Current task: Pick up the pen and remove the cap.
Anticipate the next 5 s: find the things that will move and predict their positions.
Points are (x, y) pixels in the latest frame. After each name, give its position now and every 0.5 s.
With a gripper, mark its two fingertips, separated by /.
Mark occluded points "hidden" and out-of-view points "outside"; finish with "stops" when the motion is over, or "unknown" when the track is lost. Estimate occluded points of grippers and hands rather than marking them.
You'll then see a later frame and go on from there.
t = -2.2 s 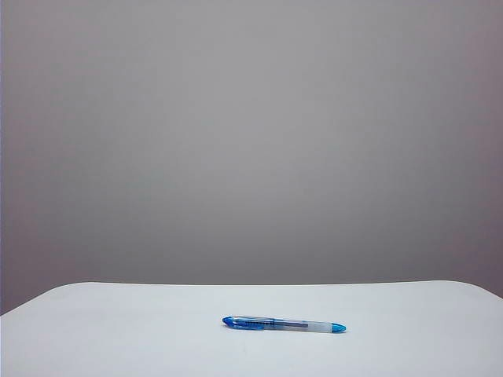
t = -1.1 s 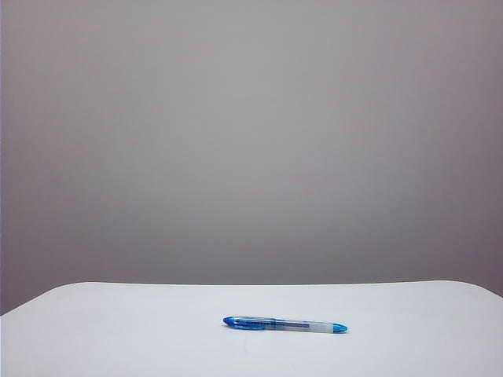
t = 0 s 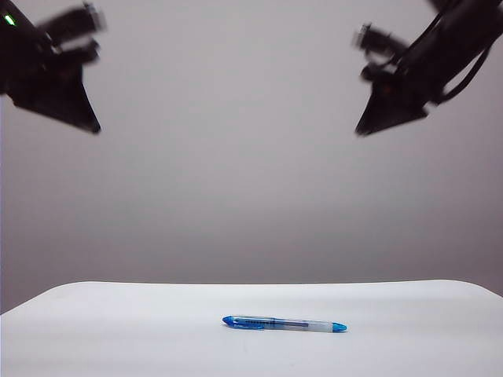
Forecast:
blue pen: (286, 324) (286, 324) (286, 324) (286, 324) (287, 323) (268, 241) (252, 78) hidden hidden hidden hidden
clear and blue pen cap: (248, 323) (248, 323) (248, 323) (248, 323) (251, 319) (238, 235) hidden hidden hidden hidden hidden
robot's left gripper: (93, 132)/(95, 132) (149, 195)/(154, 195) (156, 194)/(174, 193) (148, 206)/(164, 207) (148, 209)/(163, 209) (151, 202)/(167, 202) (148, 71)/(170, 37) outside outside outside outside
robot's right gripper: (353, 130)/(357, 131) (319, 221)/(325, 219) (310, 289)/(317, 280) (296, 312)/(303, 297) (301, 324)/(302, 322) (285, 275)/(286, 274) (257, 78)/(258, 80) outside outside outside outside

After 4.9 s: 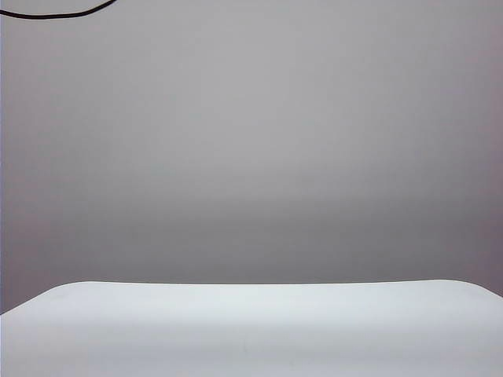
blue pen: hidden hidden hidden (189, 4) (189, 48) (177, 241) (171, 329) stops
clear and blue pen cap: hidden hidden hidden hidden (182, 3) (169, 20) (115, 132) (81, 229) (70, 314) (85, 313) (81, 309)
robot's left gripper: outside outside outside outside outside (183, 6)/(185, 1) (120, 142)/(125, 138) (82, 243)/(89, 243) (69, 325)/(77, 326) (84, 329)/(124, 322) (82, 320)/(117, 323)
robot's right gripper: outside outside outside (197, 5)/(197, 8) (212, 55)/(212, 55) (217, 63)/(220, 68) (252, 104)/(254, 107) (256, 181)/(259, 184) (250, 175)/(252, 178) (238, 163)/(240, 166) (217, 188)/(219, 192)

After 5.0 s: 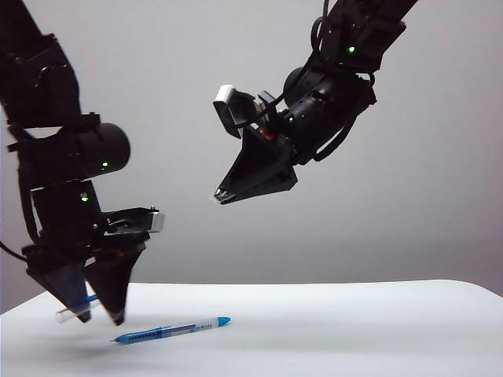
clear and blue pen cap: (81, 308) (87, 338) (65, 356) stops
robot's left gripper: (82, 320)/(119, 323) (53, 343)/(93, 355) (37, 286)/(80, 300) outside/(16, 215) outside outside outside outside outside outside outside
robot's right gripper: (217, 188)/(219, 192) (214, 188)/(216, 192) (215, 190)/(217, 194) (247, 177)/(247, 177) (283, 130)/(283, 130) (346, 12)/(347, 13) outside outside outside outside outside

